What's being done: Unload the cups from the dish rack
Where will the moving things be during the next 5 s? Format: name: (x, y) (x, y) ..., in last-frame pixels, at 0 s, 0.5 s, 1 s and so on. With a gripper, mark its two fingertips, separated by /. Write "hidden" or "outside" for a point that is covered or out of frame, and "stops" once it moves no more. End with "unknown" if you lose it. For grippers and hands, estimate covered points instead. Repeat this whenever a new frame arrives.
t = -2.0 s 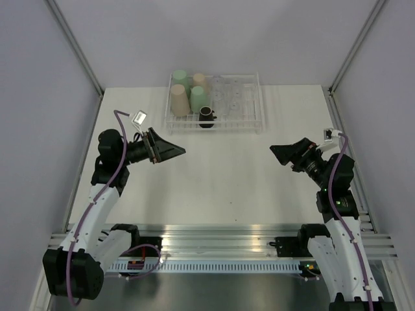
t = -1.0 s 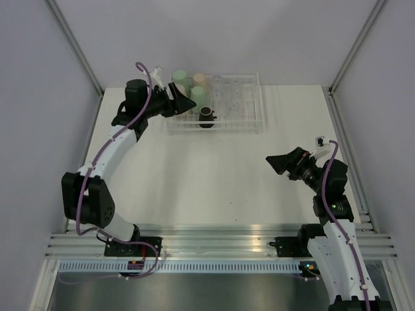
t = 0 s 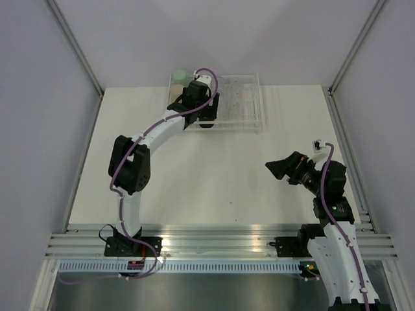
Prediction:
dark brown mug: (207, 117) (207, 117) (207, 117) (204, 120) (203, 116) (203, 108) (210, 154) (211, 174) (212, 178) (212, 179) (252, 172)
robot's left gripper: (193, 108)/(213, 112) (196, 114)/(215, 118) (201, 114)/(213, 116) (195, 116)/(208, 118) (193, 112)/(207, 113) (191, 104)/(206, 103) (203, 152)/(211, 147) (209, 174)/(211, 166) (211, 180)/(212, 172) (210, 180)/(211, 171) (207, 181)/(211, 174)
robot's right gripper: (267, 163)/(280, 166) (267, 165)/(280, 168) (267, 166)/(281, 169) (267, 167)/(281, 170) (266, 168)/(280, 172) (265, 169)/(279, 173) (256, 171)/(262, 171) (229, 186)/(234, 183) (210, 183)/(217, 179) (211, 182)/(211, 182) (250, 172)/(250, 172)

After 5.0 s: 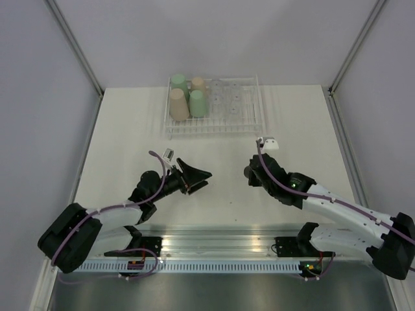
dark brown mug: (252, 172) (282, 158) (291, 142) (304, 134) (311, 129) (314, 130) stops
robot's left gripper: (207, 181)/(211, 174) (191, 184)/(201, 182) (189, 190)/(200, 188) (187, 193)/(198, 191) (186, 195)/(198, 193) (185, 194)/(197, 192) (184, 193)/(196, 192) (187, 185)/(198, 184) (206, 127)/(222, 125) (220, 116)/(239, 114) (224, 115)/(242, 113)
robot's right gripper: (250, 172)/(250, 172) (277, 157)/(277, 157) (285, 139)/(285, 139) (300, 131)/(300, 131) (307, 126)/(307, 126) (308, 123)/(311, 125) (307, 107)/(318, 112) (264, 130)/(286, 131) (250, 176)/(269, 173) (252, 183)/(271, 181) (253, 184)/(271, 182)

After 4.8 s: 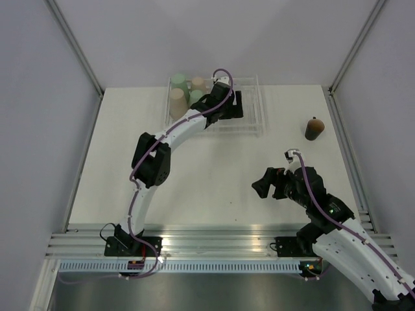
clear plastic cup: hidden hidden hidden hidden hidden hidden (205, 170) (204, 183) (204, 183) (212, 180) hidden
robot's left gripper: (223, 114)/(242, 113) (224, 119)/(242, 118) (232, 113)/(245, 112) (233, 112)/(243, 111) (225, 108)/(237, 108) (208, 119)/(217, 117) (202, 172)/(204, 165) (203, 182)/(204, 173) (205, 184)/(205, 175) (207, 189)/(208, 175) (207, 183)/(209, 173)
robot's right gripper: (253, 185)/(271, 182) (253, 184)/(272, 182) (253, 184)/(272, 182) (253, 184)/(272, 182) (253, 182)/(272, 181) (246, 171)/(264, 169) (225, 182)/(237, 177) (204, 186)/(215, 180) (203, 187)/(204, 187) (209, 185)/(209, 185) (243, 167)/(243, 167)

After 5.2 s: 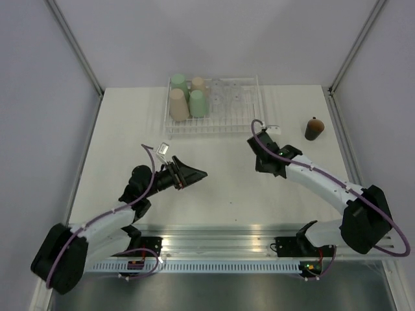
clear plastic cup: hidden (305, 150) (316, 150) stops
robot's left gripper: (201, 176)/(206, 173) (189, 183)/(199, 183) (187, 185)/(198, 186) (187, 187)/(198, 187) (187, 187)/(198, 187) (193, 139)/(210, 137) (205, 115)/(226, 114) (208, 108)/(228, 106) (208, 109)/(227, 108) (210, 104)/(227, 104) (209, 110)/(225, 111)
robot's right gripper: (264, 165)/(264, 165) (302, 150)/(302, 150) (310, 150)/(310, 150) (311, 143)/(314, 145) (310, 131)/(321, 139) (266, 153)/(284, 157) (253, 177)/(271, 178) (253, 183)/(272, 184) stops

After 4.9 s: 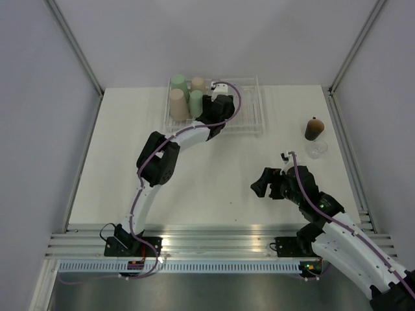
clear plastic cup: hidden hidden hidden (204, 171) (205, 188) (205, 193) (211, 192) (219, 189) (252, 171) (291, 160) (311, 161)
robot's left gripper: (210, 108)/(226, 108) (207, 102)/(225, 102) (205, 112)/(220, 109) (203, 171)/(208, 162) (206, 191)/(206, 176) (210, 196)/(209, 182) (211, 194)/(210, 179) (223, 190)/(224, 173) (210, 177)/(209, 164) (201, 171)/(206, 168) (191, 179)/(200, 179)
robot's right gripper: (251, 186)/(269, 186) (251, 186)/(269, 185) (251, 182)/(269, 182) (235, 180)/(250, 176) (214, 195)/(228, 186) (209, 191)/(225, 182) (216, 188)/(216, 188) (227, 186)/(227, 186) (258, 166)/(258, 166) (300, 166)/(300, 166) (318, 170)/(318, 170)

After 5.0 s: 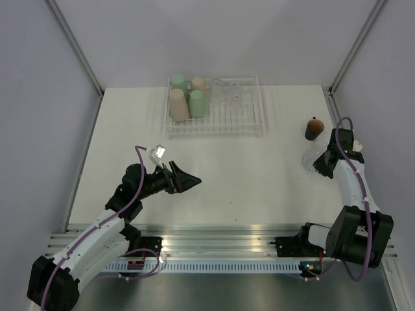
clear plastic cup: (313, 161) (323, 168) (325, 165) (321, 165) (320, 165) hidden hidden hidden hidden hidden hidden
robot's left gripper: (190, 180)/(200, 179) (187, 184)/(197, 183) (187, 184)/(197, 183) (187, 184)/(197, 183) (188, 171)/(199, 171) (220, 108)/(239, 107) (223, 106)/(243, 105) (223, 100)/(243, 99) (225, 102)/(244, 101) (229, 102)/(246, 101) (231, 100)/(240, 100)
robot's right gripper: (319, 171)/(319, 171) (327, 179)/(327, 179) (327, 173)/(328, 175) (325, 161)/(330, 174) (321, 139)/(331, 151) (284, 156)/(298, 161) (273, 172)/(288, 175) (266, 183)/(282, 183) (263, 185)/(279, 185) (262, 183)/(277, 183) (261, 183)/(277, 182)

